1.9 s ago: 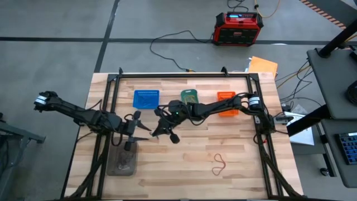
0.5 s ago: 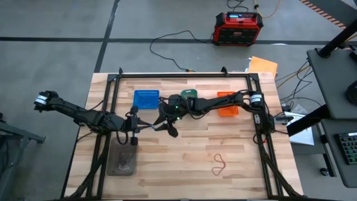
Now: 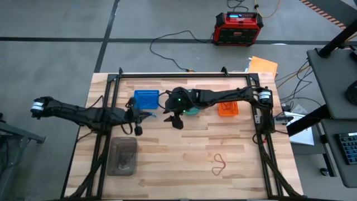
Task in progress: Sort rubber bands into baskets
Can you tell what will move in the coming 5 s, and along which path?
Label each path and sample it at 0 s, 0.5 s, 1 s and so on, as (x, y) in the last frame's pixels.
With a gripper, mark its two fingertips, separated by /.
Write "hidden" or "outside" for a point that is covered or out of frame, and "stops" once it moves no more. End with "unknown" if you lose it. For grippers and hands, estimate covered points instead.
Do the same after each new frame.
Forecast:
blue rubber band: (153, 116) (146, 100) stops
red rubber band: (219, 164) (219, 164) (219, 164) (219, 164) (219, 164) (219, 164) (219, 164) (219, 164) (219, 164) (216, 165) (195, 149)
robot's left gripper: (152, 115)/(152, 115) (147, 97)/(147, 97) (144, 99)/(144, 99) (143, 98)/(144, 99) (142, 96)/(145, 100) (146, 99)/(148, 103) (147, 99)/(149, 104) (149, 96)/(150, 101) stops
robot's right gripper: (164, 121)/(163, 114) (169, 119)/(168, 113) (178, 121)/(178, 115) (181, 121)/(181, 115) (187, 126)/(188, 120) (200, 139)/(203, 133) (215, 155)/(220, 151) (216, 163)/(222, 159) (216, 164)/(219, 161) (214, 160)/(214, 160) (192, 146)/(192, 146)

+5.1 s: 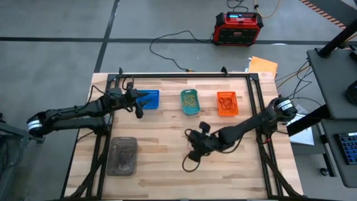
red rubber band: (190, 145) hidden hidden hidden hidden hidden (225, 103) stops
robot's left gripper: (150, 94)/(152, 99) (150, 93)/(152, 98) (150, 93)/(152, 98) (153, 100)/(153, 104) (154, 109)/(154, 112) (154, 112)/(154, 116) (137, 113)/(136, 117) (132, 113)/(131, 117) (139, 116)/(138, 120) (142, 119)/(141, 123) (142, 119)/(141, 123)
robot's right gripper: (189, 141)/(189, 141) (193, 105)/(193, 105) (224, 85)/(224, 85) (231, 93)/(231, 93) (227, 96)/(229, 96) (200, 99)/(203, 95) (191, 112)/(192, 107) (204, 107)/(205, 103) (218, 107)/(219, 104) (223, 108)/(223, 106) (227, 113)/(227, 110)

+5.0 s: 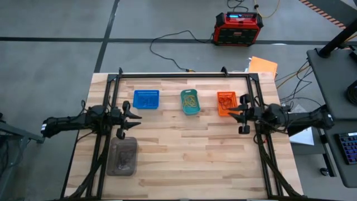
robot's right gripper: (227, 113)/(227, 110) (231, 120)/(231, 117) (228, 117)/(228, 115) stops

